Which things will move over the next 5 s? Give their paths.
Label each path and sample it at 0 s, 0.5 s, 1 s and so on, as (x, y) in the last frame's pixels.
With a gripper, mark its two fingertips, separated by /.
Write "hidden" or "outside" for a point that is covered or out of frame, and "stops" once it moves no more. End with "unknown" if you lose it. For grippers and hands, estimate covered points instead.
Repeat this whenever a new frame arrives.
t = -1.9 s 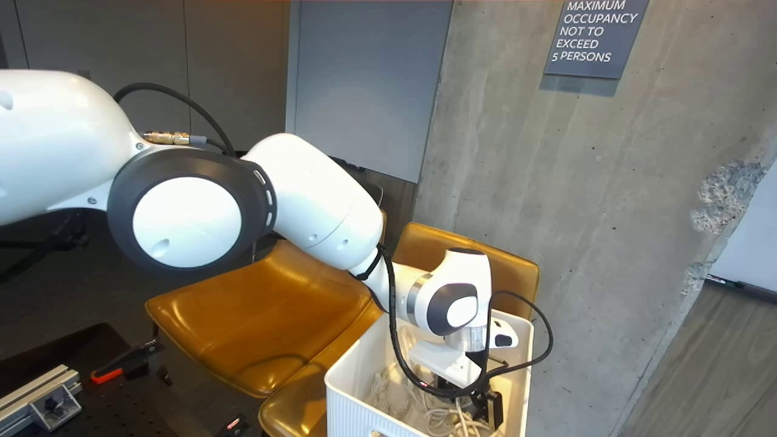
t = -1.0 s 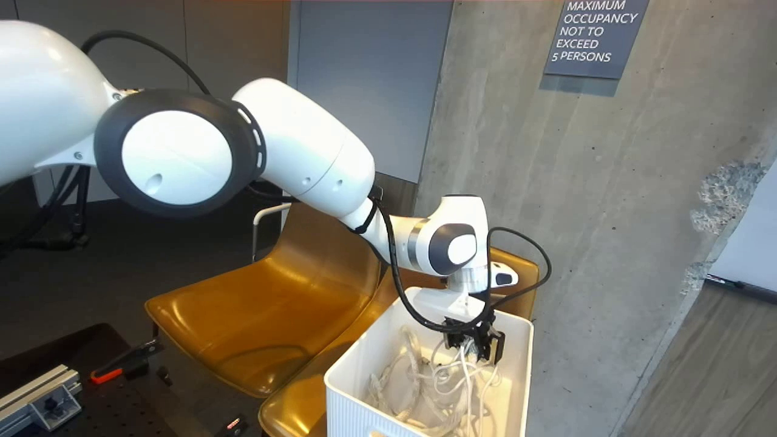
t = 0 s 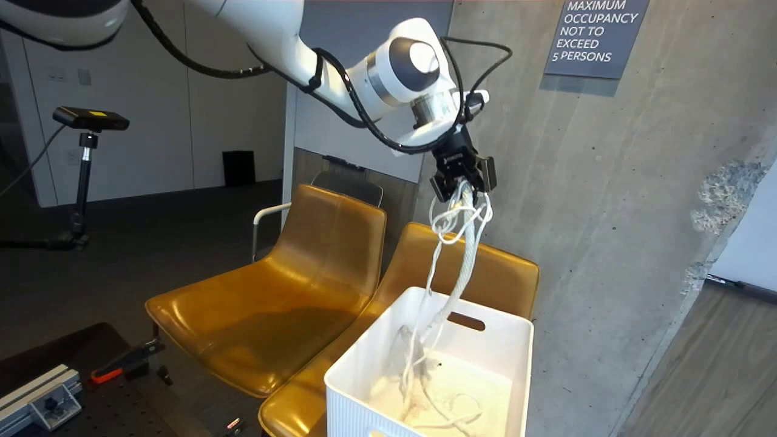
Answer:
tangled bundle of white rope: (447, 265) (388, 209) (345, 187) (323, 215) (306, 245) (304, 281) (301, 312) stops
gripper: (477, 210)/(477, 210) (414, 131)/(414, 131) (339, 113)/(339, 113) (331, 155)/(331, 155) (315, 211)/(315, 211) (312, 250)/(308, 250) (340, 250)/(323, 248) (434, 288)/(399, 281) (480, 354)/(437, 341) (473, 371)/(433, 355) (466, 403)/(427, 381)

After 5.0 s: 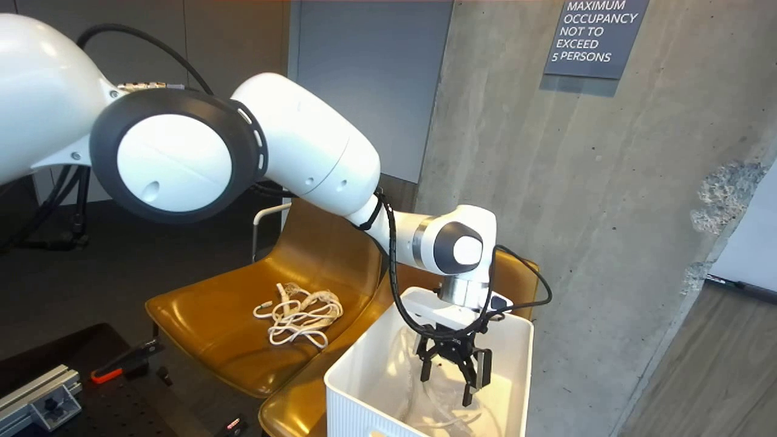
thick white rope: (419, 380) (419, 380) (419, 380) (419, 380) (419, 380) (419, 380) (423, 383) (425, 384) (425, 377) (425, 367) (429, 343)
short thin white rope: (453, 414) (453, 414) (453, 412) (453, 407) (453, 407) (453, 407) (453, 407) (448, 404) (438, 384) (437, 372) (439, 317)
gripper: (466, 403)/(427, 381) (461, 425)/(424, 401) (469, 418)/(433, 395) (470, 409)/(434, 389) (483, 404)/(444, 389) (479, 415)/(440, 402) (475, 418)/(457, 412) (461, 416)/(461, 416) (453, 381)/(453, 381) (455, 366)/(455, 366) (458, 316)/(458, 316)

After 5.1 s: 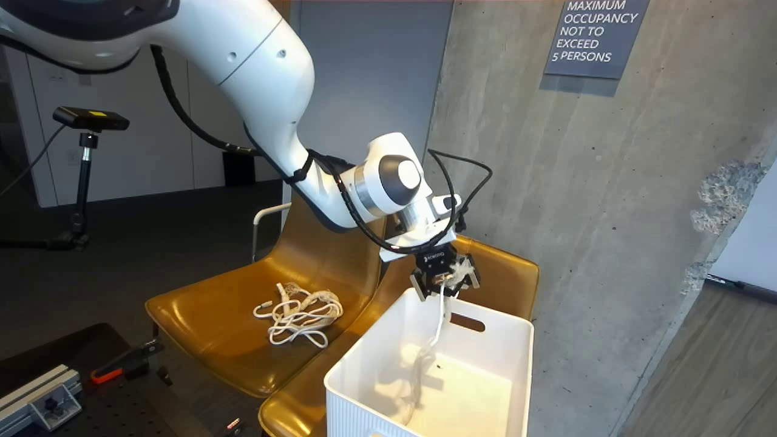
thick white rope: (430, 340) (407, 281) (379, 255) (353, 254) (316, 249) (293, 258) (300, 277) (304, 287) (309, 290) stops
short thin white rope: (439, 310) (406, 225) (350, 183) (301, 191) (269, 194) (264, 198) (291, 228) (297, 261) (317, 267) (322, 257) (279, 260)
gripper: (458, 304)/(458, 304) (432, 202)/(432, 202) (349, 170)/(349, 170) (303, 180)/(303, 180) (284, 185)/(284, 185) (279, 191)/(279, 191) (308, 221)/(308, 221) (309, 257)/(301, 259) (348, 263)/(323, 264) (357, 254)/(323, 250) (312, 240)/(277, 232)

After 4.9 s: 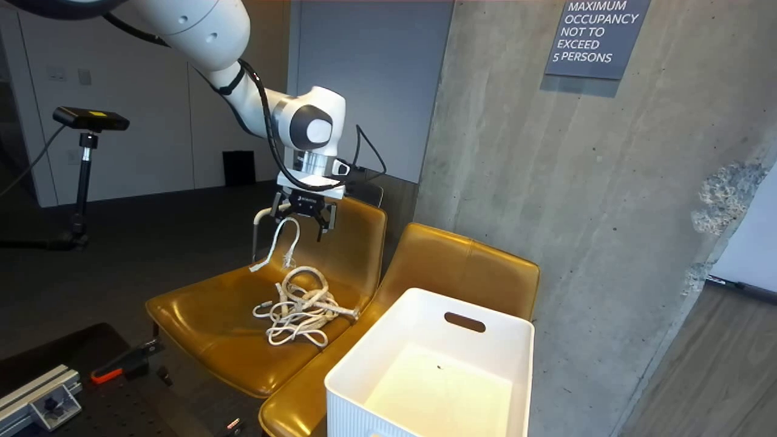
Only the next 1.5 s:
short thin white rope: (280, 240) (275, 314) stops

